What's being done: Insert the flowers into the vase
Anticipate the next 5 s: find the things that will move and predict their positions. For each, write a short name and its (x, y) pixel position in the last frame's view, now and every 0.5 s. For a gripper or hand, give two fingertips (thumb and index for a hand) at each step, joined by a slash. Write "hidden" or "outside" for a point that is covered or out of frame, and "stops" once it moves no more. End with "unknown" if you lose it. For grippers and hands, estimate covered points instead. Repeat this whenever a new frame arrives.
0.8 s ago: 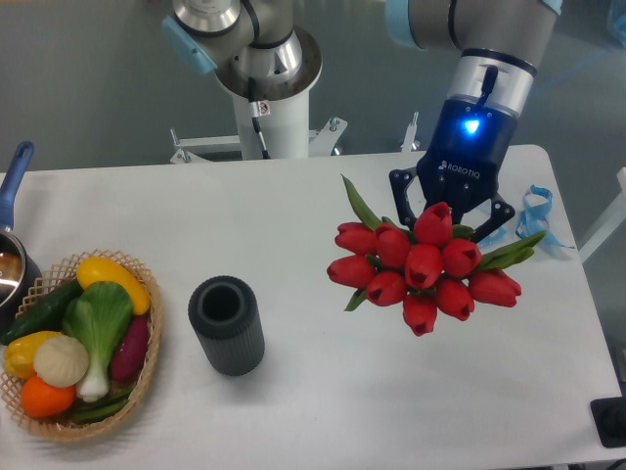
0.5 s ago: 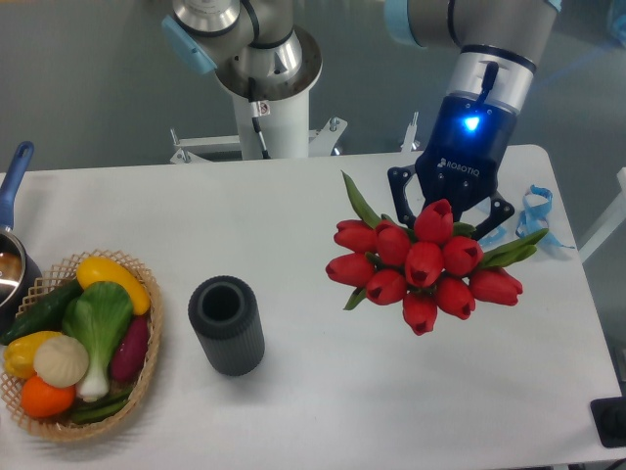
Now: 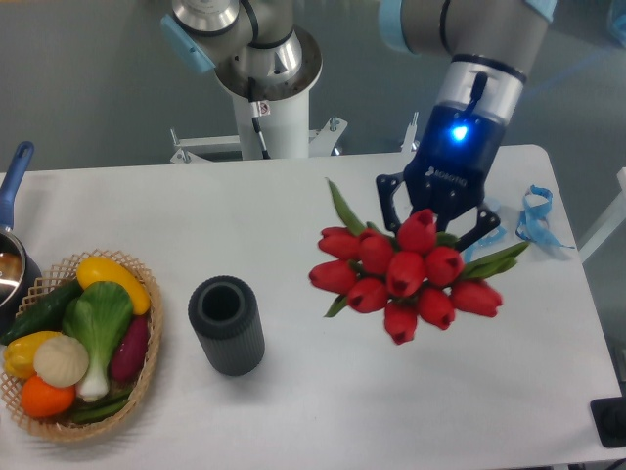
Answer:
red tulip bouquet: (408, 272) (305, 237) (203, 202) (159, 188) (162, 198) (178, 220) (195, 249) (204, 266) (210, 278) (219, 284) (225, 291)
gripper: (415, 277)/(410, 275) (310, 298)/(307, 296) (214, 248)/(211, 245) (162, 235)/(160, 231) (171, 244)/(169, 240) (185, 259)/(182, 256) (199, 280)/(196, 275) (215, 296)/(212, 292) (216, 300)/(211, 294) (240, 317)/(206, 267) (265, 316)/(226, 268)

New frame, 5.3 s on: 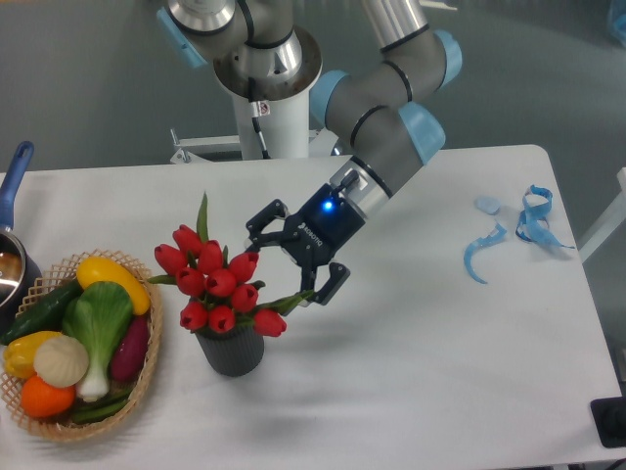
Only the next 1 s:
human hand: outside (190, 462)/(231, 418) (198, 352)/(268, 317)
gripper: (281, 312)/(240, 267) (429, 257)/(375, 233) (543, 158)/(484, 143)

